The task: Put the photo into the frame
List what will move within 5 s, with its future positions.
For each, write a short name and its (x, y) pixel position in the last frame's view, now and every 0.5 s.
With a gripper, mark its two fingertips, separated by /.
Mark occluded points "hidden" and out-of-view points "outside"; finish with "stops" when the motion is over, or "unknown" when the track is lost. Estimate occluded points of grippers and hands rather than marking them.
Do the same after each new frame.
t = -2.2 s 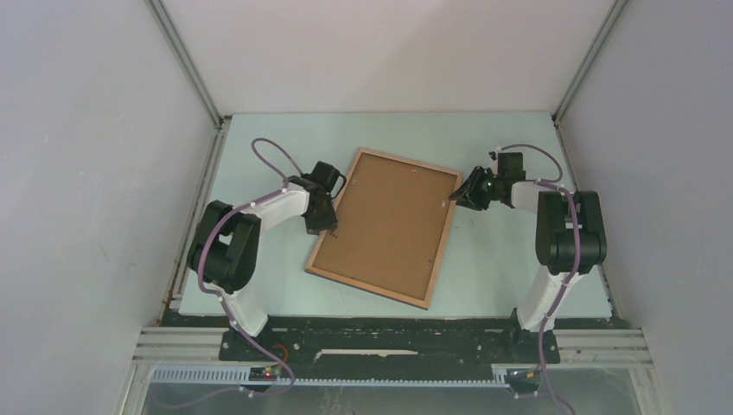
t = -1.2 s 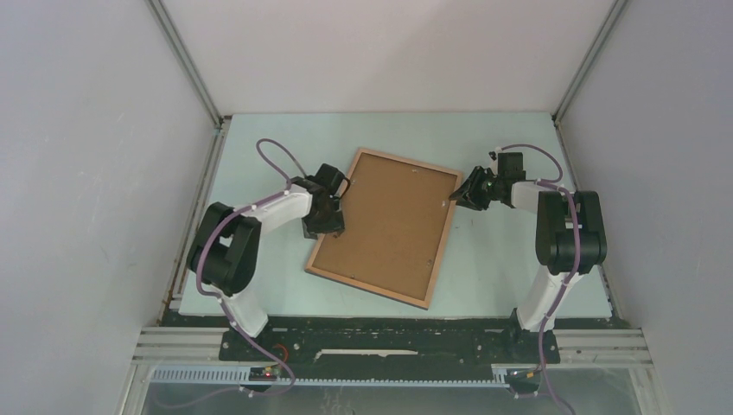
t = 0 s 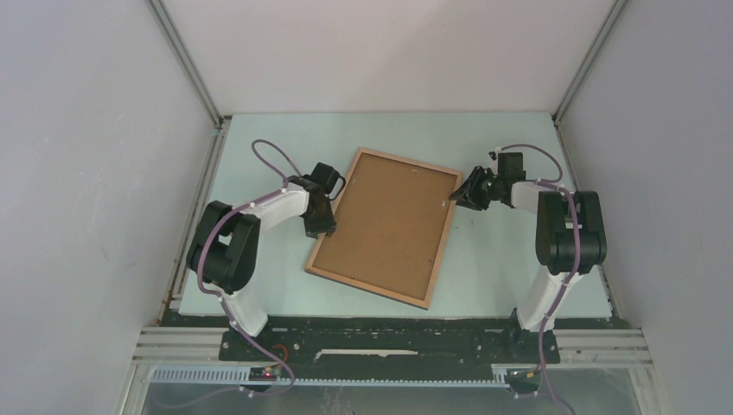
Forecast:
robot's left gripper: (319, 236)/(328, 234) (320, 232)/(320, 232) (318, 227)/(323, 226) (322, 221)/(333, 219) (323, 223)/(331, 220) (325, 224)/(332, 220) (336, 241)/(344, 237) (333, 206)/(351, 199) stops

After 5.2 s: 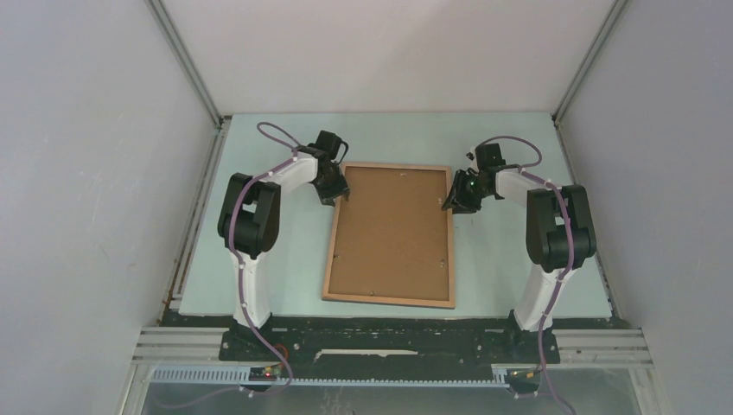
wooden picture frame: (393, 233) (391, 233) (389, 232) (389, 232) (389, 232) (389, 232) (387, 232) (381, 225) (378, 223) (378, 222) (385, 226)
robot's left gripper: (335, 204)/(345, 199) (335, 202)/(341, 197) (333, 201)/(339, 196) (323, 203)/(339, 194) (323, 203)/(341, 195) (327, 201)/(340, 196) (329, 200)/(337, 195) (325, 194)/(333, 189) (321, 194)/(328, 188) (316, 208)/(338, 195) (325, 222)/(344, 211)

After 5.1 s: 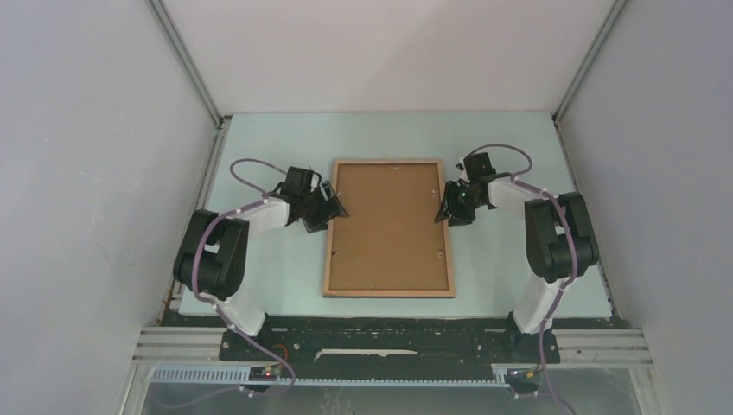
wooden picture frame: (388, 227) (402, 245) (402, 245) (400, 243) (383, 233) stops
robot's left gripper: (331, 227)/(349, 216) (329, 242)/(353, 233) (324, 220)/(345, 215) (325, 223)/(344, 216) (321, 220)/(339, 214) (316, 209)/(329, 203) (314, 211)/(328, 205) (314, 211)/(329, 204) (319, 207)/(328, 203) stops
robot's right gripper: (435, 222)/(445, 225) (446, 198)/(457, 206) (442, 198)/(451, 204) (439, 185)/(441, 186) (434, 179)/(434, 179) stops

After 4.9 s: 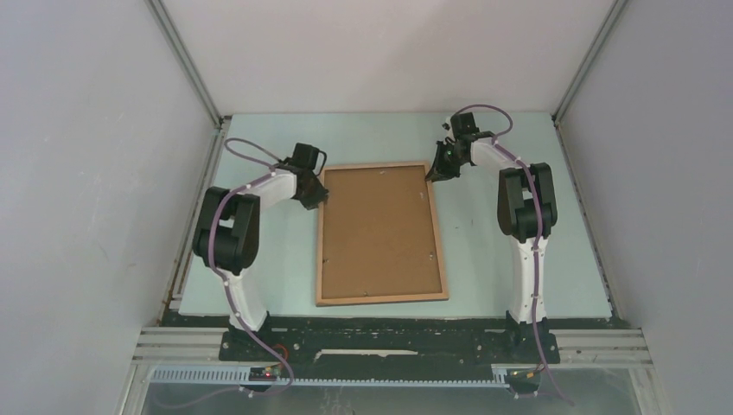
wooden picture frame: (378, 233) (377, 233) (378, 233) (389, 232) (416, 231) (442, 230) (443, 230) (443, 230) (443, 230) (434, 231) (417, 234)
robot's left gripper: (319, 204)/(323, 201) (302, 213)/(321, 199) (309, 234)/(329, 221) (325, 236)/(344, 225) (347, 244)/(366, 235) (382, 284)/(402, 277) (356, 188)/(382, 189) (358, 185)/(379, 188) (364, 191)/(376, 193) (356, 200)/(366, 200) (324, 226)/(334, 225)
robot's right gripper: (431, 180)/(431, 180) (426, 181)/(433, 183) (440, 194)/(460, 196) (431, 254)/(450, 254) (442, 236)/(462, 235) (417, 190)/(435, 191) (444, 217)/(462, 220) (452, 219)/(470, 223) (450, 221)/(468, 225) (451, 221)/(469, 225) (481, 226)/(498, 236)

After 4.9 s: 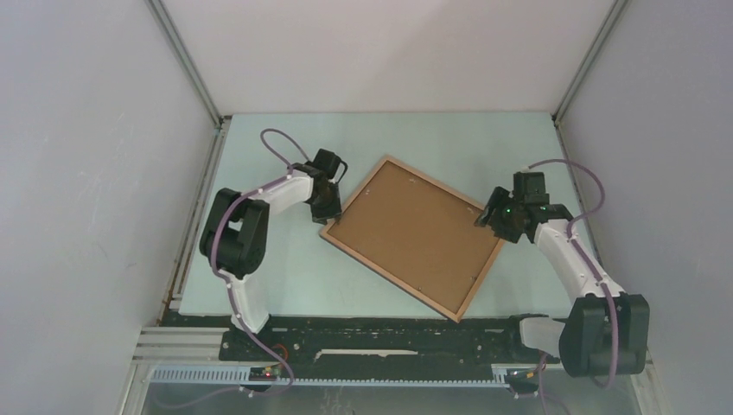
wooden picture frame: (418, 234) (410, 235) (406, 222) (403, 219) (401, 219) stops
robot's left gripper: (328, 223)/(337, 221) (318, 237)/(328, 234) (315, 206)/(337, 200) (334, 190)/(353, 187) (330, 193)/(350, 189) (324, 198)/(342, 195) (327, 198)/(336, 196) stops
robot's right gripper: (476, 224)/(493, 233) (486, 235)/(498, 245) (484, 204)/(488, 207) (478, 199)/(481, 201) stops

